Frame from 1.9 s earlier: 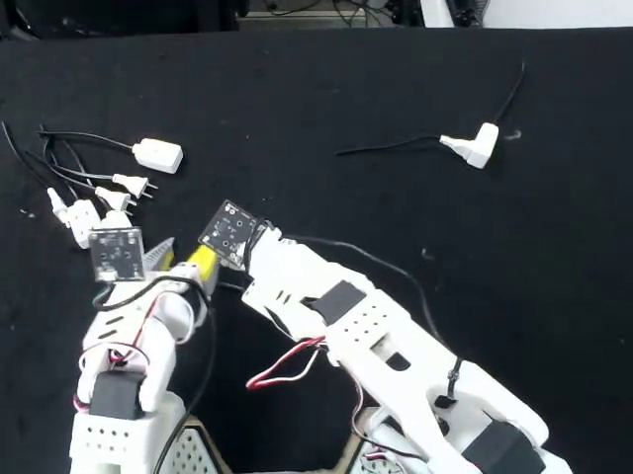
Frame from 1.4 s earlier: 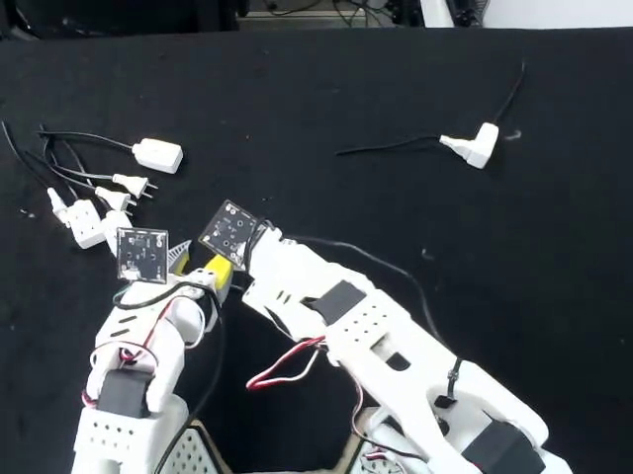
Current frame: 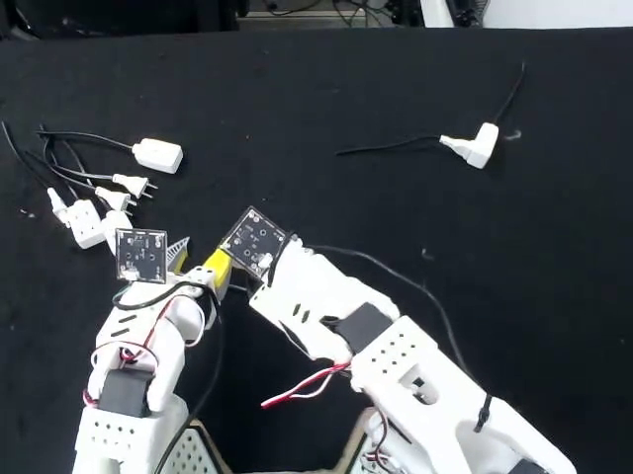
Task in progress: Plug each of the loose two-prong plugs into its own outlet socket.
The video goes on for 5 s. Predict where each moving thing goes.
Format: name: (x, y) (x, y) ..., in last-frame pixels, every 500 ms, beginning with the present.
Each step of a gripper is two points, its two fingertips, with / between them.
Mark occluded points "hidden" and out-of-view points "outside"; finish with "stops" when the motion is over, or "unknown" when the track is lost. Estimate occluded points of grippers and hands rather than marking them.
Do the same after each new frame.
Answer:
left gripper: (189, 237)/(226, 242) (191, 242)/(228, 247) (191, 243)/(228, 249) (192, 245)/(228, 252) (193, 248)/(228, 254) (193, 250)/(229, 255) (189, 254)/(227, 257) (178, 256)/(217, 256) (166, 260)/(205, 256) (182, 264)/(222, 266) (222, 286)/(254, 308)
right gripper: (267, 269)/(254, 283) (267, 269)/(254, 283) (267, 269)/(254, 283) (267, 269)/(254, 283) (267, 269)/(254, 283) (267, 269)/(254, 283) (273, 267)/(260, 281) (287, 262)/(274, 276) (298, 254)/(284, 268) (313, 260)/(299, 274) (350, 253)/(335, 266)

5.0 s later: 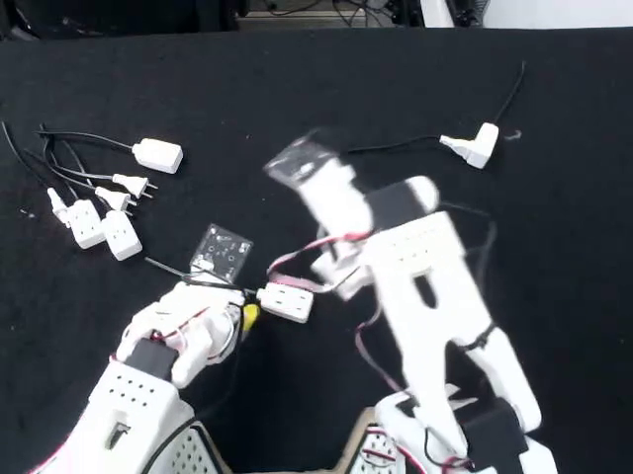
white outlet socket with black cord: (285, 301) (285, 301) (285, 301) (288, 296) (292, 290) stops
left gripper: (222, 286)/(254, 308) (269, 299)/(298, 325) (271, 288)/(298, 312) (276, 290)/(300, 316) (279, 280)/(303, 301) (264, 276)/(290, 288) (247, 281)/(267, 292) (230, 285)/(244, 296) (220, 287)/(230, 298) stops
right gripper: (350, 253)/(335, 266) (431, 244)/(415, 258) (436, 249)/(421, 263) (438, 253)/(422, 267) (426, 255)/(410, 269) (395, 260)/(380, 274) (365, 261)/(351, 274) (335, 263)/(323, 274) (318, 264)/(306, 274) stops

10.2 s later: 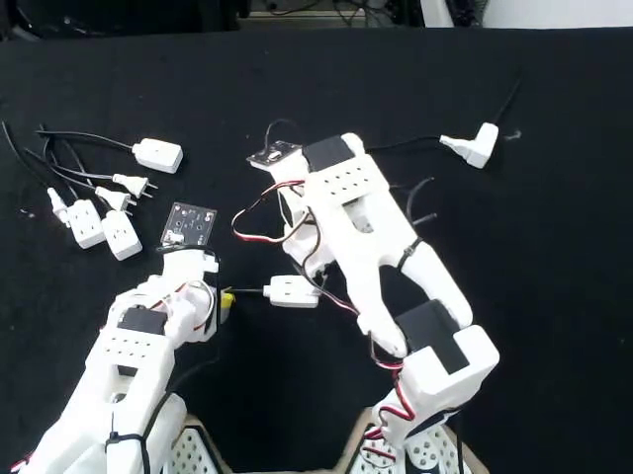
right gripper: (322, 269)/(311, 278) (315, 270)/(303, 280) (309, 272)/(298, 281) (308, 272)/(296, 281) (295, 276)/(283, 285) (295, 276)/(283, 285) (343, 271)/(331, 282) (381, 280)/(369, 292) (404, 286)/(392, 298) (402, 287)/(390, 299) (408, 280)/(397, 292)

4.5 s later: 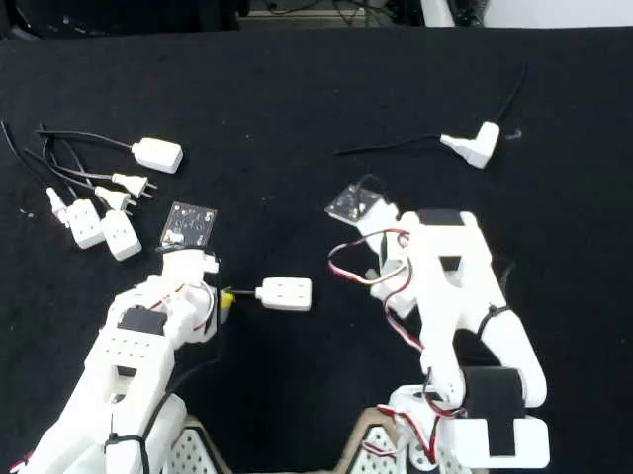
white two-prong plug: (384, 285) (392, 276) (385, 283) (384, 282) (383, 281) (382, 281) (381, 280) (375, 300) (375, 300) hidden hidden
right gripper: (402, 287)/(390, 299) (408, 280)/(397, 292) (418, 278)/(400, 297) (412, 279)/(394, 300) (407, 279)/(389, 302) (404, 281)/(387, 301) (402, 281)/(385, 298) (403, 283)/(387, 302) (389, 289)/(375, 307) (391, 286)/(378, 303) (393, 283)/(380, 299)

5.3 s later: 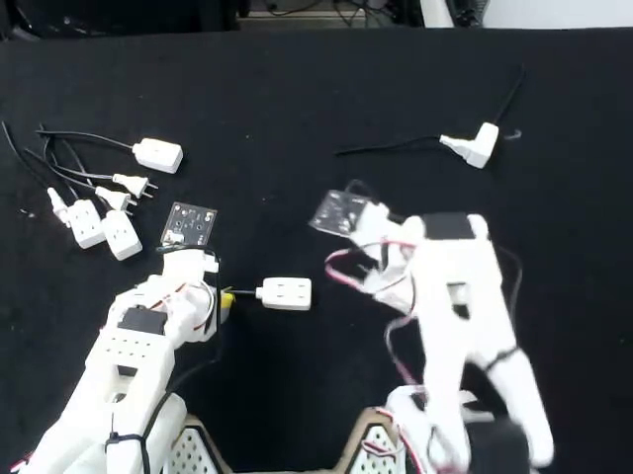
left gripper: (220, 287)/(230, 298) (209, 253)/(238, 262) (208, 229)/(248, 239) (208, 228)/(249, 238) (203, 230)/(244, 239) (201, 231)/(242, 237) (201, 231)/(242, 236) (200, 231)/(242, 236) (199, 231)/(241, 235) (193, 236)/(235, 239) (185, 242)/(228, 244)
right gripper: (395, 280)/(382, 296) (343, 268)/(330, 283) (301, 263)/(288, 277) (283, 266)/(270, 280) (278, 274)/(265, 288) (276, 277)/(264, 292) (276, 277)/(263, 292) (275, 276)/(262, 291) (271, 262)/(258, 277) (286, 257)/(273, 271) (306, 254)/(292, 269)

